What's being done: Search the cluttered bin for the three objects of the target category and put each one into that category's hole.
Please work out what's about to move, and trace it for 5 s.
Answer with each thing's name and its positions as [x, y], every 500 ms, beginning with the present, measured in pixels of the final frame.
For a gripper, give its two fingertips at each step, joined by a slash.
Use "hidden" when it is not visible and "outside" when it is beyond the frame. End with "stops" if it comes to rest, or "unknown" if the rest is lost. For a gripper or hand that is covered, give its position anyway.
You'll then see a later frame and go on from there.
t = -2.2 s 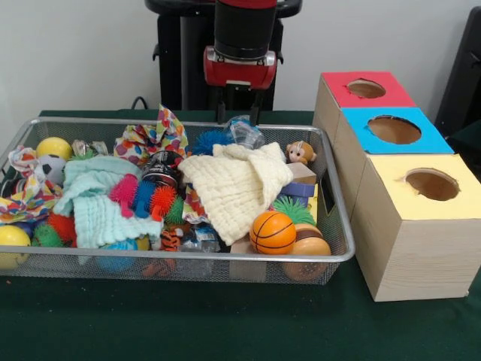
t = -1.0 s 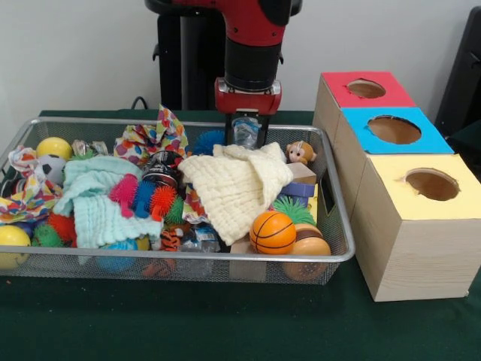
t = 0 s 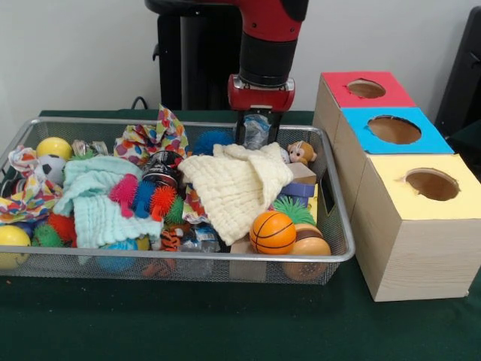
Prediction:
crushed clear plastic bottle with blue label: [256, 134] [249, 137] [242, 139] [241, 140] [252, 134] [260, 129] [247, 135] [247, 135] [247, 135] [247, 135] [238, 138]
gripper: [266, 143]/[243, 143] [260, 151]/[237, 150] [250, 152]/[236, 151] [244, 154]/[235, 153] [262, 146]/[253, 145] [280, 121]/[280, 121] [293, 88]/[293, 88] [296, 84]/[283, 82] [287, 89]/[264, 85] [270, 108]/[246, 102] [243, 125]/[221, 118]

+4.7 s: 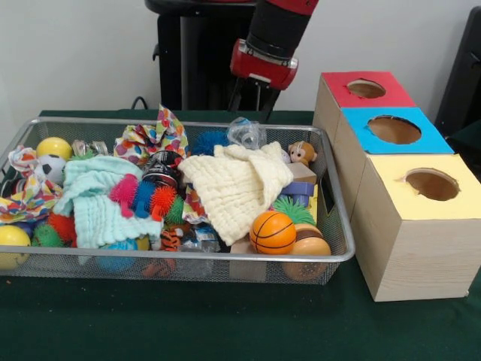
crushed clear plastic bottle with blue label: [247, 135] [233, 140] [234, 141] [234, 141] [234, 141] [231, 145] [228, 153] [231, 156] [254, 133] [274, 106] [295, 87]
gripper: [256, 119]/[233, 113] [243, 128]/[221, 120] [245, 132]/[223, 124] [244, 132]/[222, 125] [245, 132]/[223, 125] [242, 138]/[220, 131] [235, 163]/[216, 159] [231, 164]/[222, 162] [255, 143]/[246, 141] [277, 109]/[267, 106] [299, 92]/[289, 89]

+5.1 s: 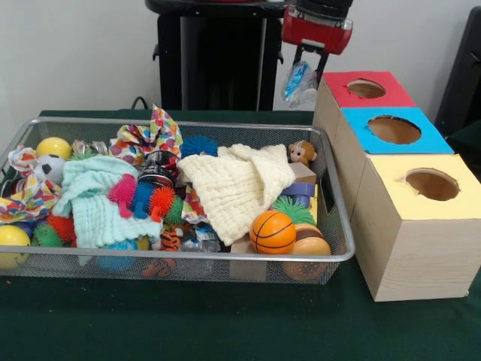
crushed clear plastic bottle with blue label: [300, 84] [349, 65] [382, 67] [394, 85] [399, 101] [400, 108] hidden hidden hidden hidden hidden
gripper: [302, 90]/[293, 87] [345, 71]/[335, 69] [384, 69]/[373, 67] [399, 87]/[388, 85] [403, 104]/[393, 101] [412, 105]/[386, 97] [405, 103]/[379, 95] [402, 98]/[377, 90] [362, 94]/[335, 84] [301, 97]/[276, 85] [256, 123]/[231, 112]

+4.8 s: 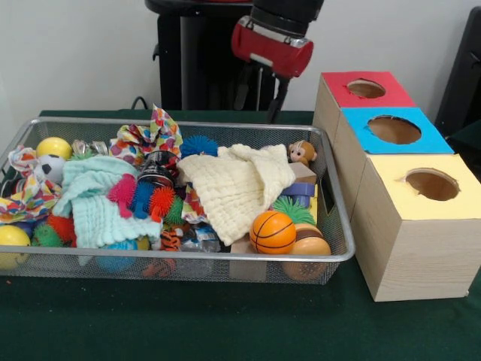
gripper: [268, 113]/[243, 102] [244, 134]/[220, 124] [230, 154]/[206, 145] [228, 173]/[203, 164] [222, 190]/[195, 181] [199, 211]/[172, 202] [185, 227]/[156, 218] [198, 244]/[170, 235] [220, 256]/[192, 248] [232, 260]/[204, 253] [230, 262]/[201, 254]

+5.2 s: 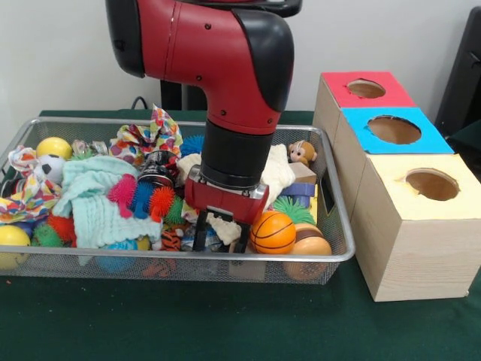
crushed clear plastic bottle with blue label: [202, 253] [200, 251] [198, 251] [197, 252] [194, 251] [191, 244] [199, 196] [210, 181] [234, 153] [239, 120] [254, 92]
cream quilted cloth: [237, 189] [237, 187] [238, 187] [238, 187] [238, 187] [239, 187] [240, 175] [243, 164] [239, 173] [236, 183] [234, 187]
crumpled polka-dot paper: [201, 205] [201, 203] [202, 203] [203, 205] [202, 205] [204, 202] [213, 168] [221, 154] [212, 180] [204, 199] [201, 205]
gripper: [228, 261]/[200, 253] [221, 257]/[193, 247] [213, 253]/[185, 243] [204, 256]/[178, 246] [200, 256]/[178, 247] [197, 244]/[186, 240] [203, 193]/[198, 191] [214, 177]/[209, 175] [240, 150]/[234, 148] [243, 118]/[237, 115] [251, 88]/[245, 86]

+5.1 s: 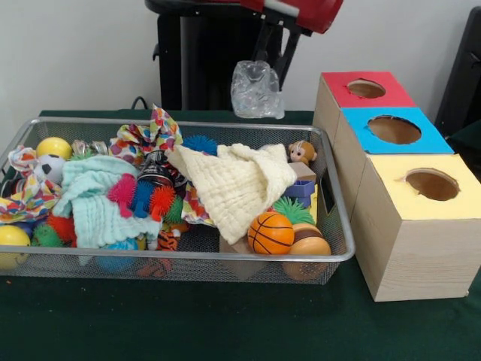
crushed clear plastic bottle with blue label: [257, 90] [301, 83] [355, 79] [385, 81] [382, 91] [376, 100] [377, 102] [377, 102] [364, 99] stops
gripper: [259, 85]/[253, 82] [308, 76]/[302, 74] [362, 72]/[357, 71] [389, 74]/[384, 73] [387, 84]/[383, 83] [375, 96]/[370, 95] [380, 94]/[376, 93] [379, 95]/[374, 93] [376, 104]/[352, 94] [375, 100]/[350, 90] [374, 98]/[349, 87]

